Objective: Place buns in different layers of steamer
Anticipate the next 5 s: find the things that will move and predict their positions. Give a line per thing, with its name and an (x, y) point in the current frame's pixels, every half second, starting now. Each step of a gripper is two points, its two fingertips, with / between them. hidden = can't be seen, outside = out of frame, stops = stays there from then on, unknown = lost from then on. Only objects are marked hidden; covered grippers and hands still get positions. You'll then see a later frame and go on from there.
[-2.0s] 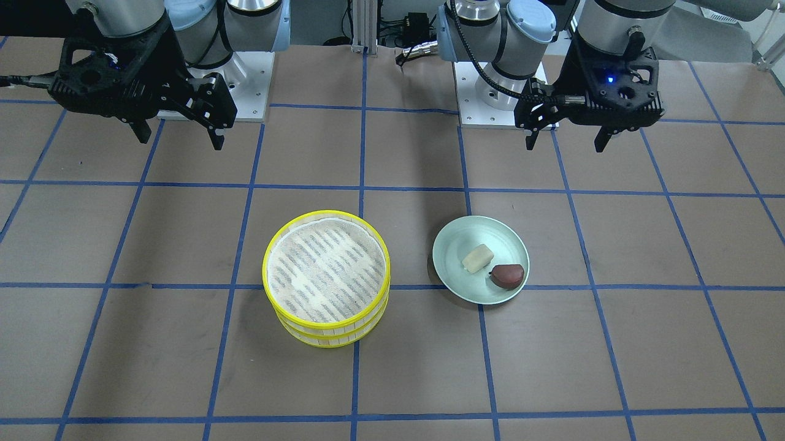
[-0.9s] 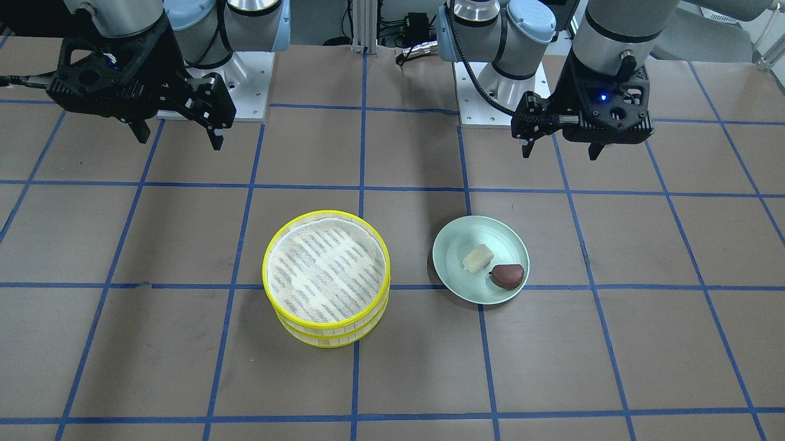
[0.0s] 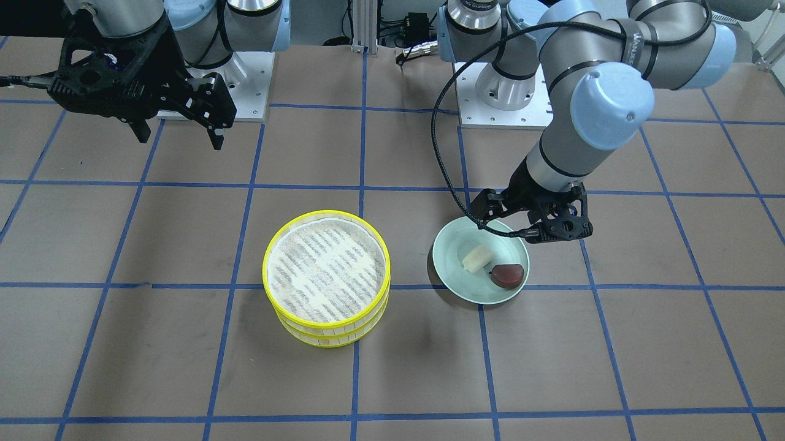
yellow steamer upper layer: (326, 273) (326, 273) (326, 273) (326, 273) (326, 273) (298, 270) (260, 266) (225, 262) (202, 258) stops
white bun: (477, 257) hidden hidden hidden hidden hidden hidden (450, 255) (390, 263) (352, 278) (313, 293)
robot's left gripper: (528, 218)/(481, 223) (512, 238)/(470, 247) (501, 247)/(461, 257) (485, 254)/(467, 259) (481, 259)/(477, 260) (487, 262)/(483, 263) (486, 254)/(483, 255) (460, 245)/(457, 246) (395, 254)/(392, 256) (345, 270)/(342, 271) (335, 272)/(321, 279)
robot's right gripper: (217, 145)/(149, 139) (224, 158)/(160, 151) (250, 225)/(195, 220) (272, 273)/(222, 270) (278, 277)/(236, 274) (263, 278)/(250, 277) (238, 264)/(233, 263) (157, 257)/(152, 257) (142, 256)/(137, 256) stops

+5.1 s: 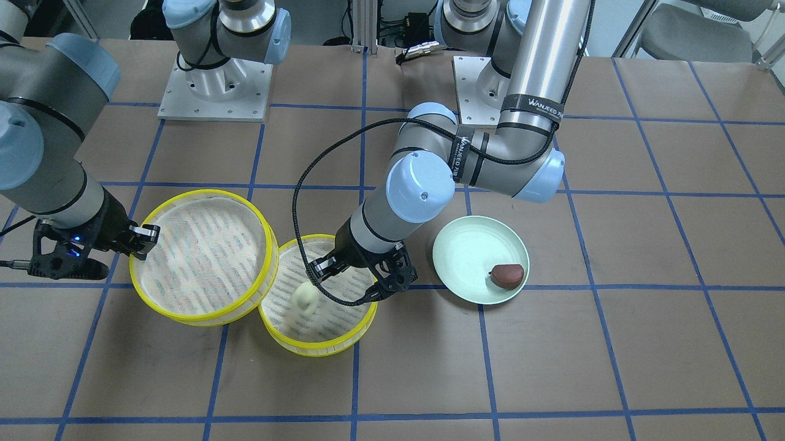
yellow steamer upper layer: (205, 257) (216, 255) (265, 266) (311, 278) stops
white bun: (305, 296) (290, 317) hidden hidden hidden hidden hidden hidden hidden hidden hidden
brown bun: (507, 276) (507, 276) (507, 276) (507, 276) (507, 276) (506, 276) hidden hidden hidden hidden (465, 272)
robot's left gripper: (338, 269)/(317, 280) (363, 260)/(321, 279) (462, 252)/(414, 264) (529, 236)/(479, 241) (525, 243)/(479, 244) (529, 270)/(484, 267) (530, 282)/(486, 277) (530, 282)/(488, 276) (522, 281)/(500, 278) (519, 282)/(512, 282) (497, 279)/(491, 279)
robot's right gripper: (144, 255)/(138, 254) (152, 253)/(147, 252) (213, 252)/(208, 251) (254, 272)/(250, 271) (257, 273)/(253, 273) (256, 271)/(251, 271) (254, 270)/(249, 269) (250, 243)/(206, 236) (228, 150)/(160, 140) (240, 139)/(173, 131) (246, 149)/(179, 143)

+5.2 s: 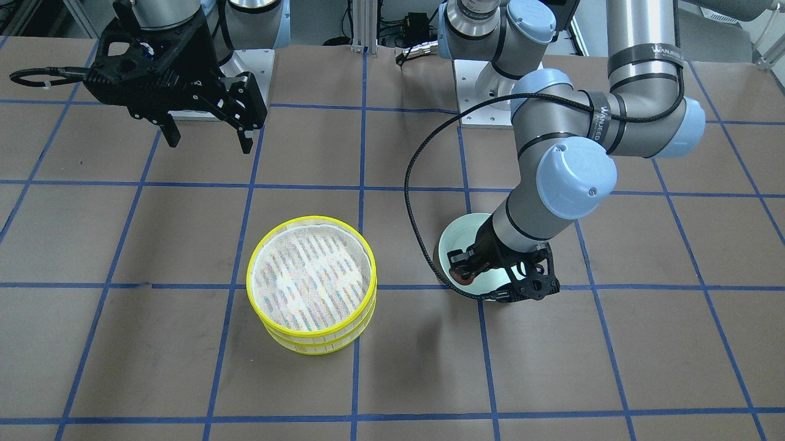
brown bun: (465, 272) (403, 262) (342, 253) (346, 256) (358, 262) (358, 265) stops
robot's left gripper: (468, 273)/(463, 274) (392, 261)/(386, 262) (342, 249)/(337, 251) (338, 247)/(318, 256) (385, 252)/(343, 265) (497, 246)/(446, 248) (568, 172)/(508, 172) (553, 141)/(494, 137) (559, 138)/(499, 135) stops

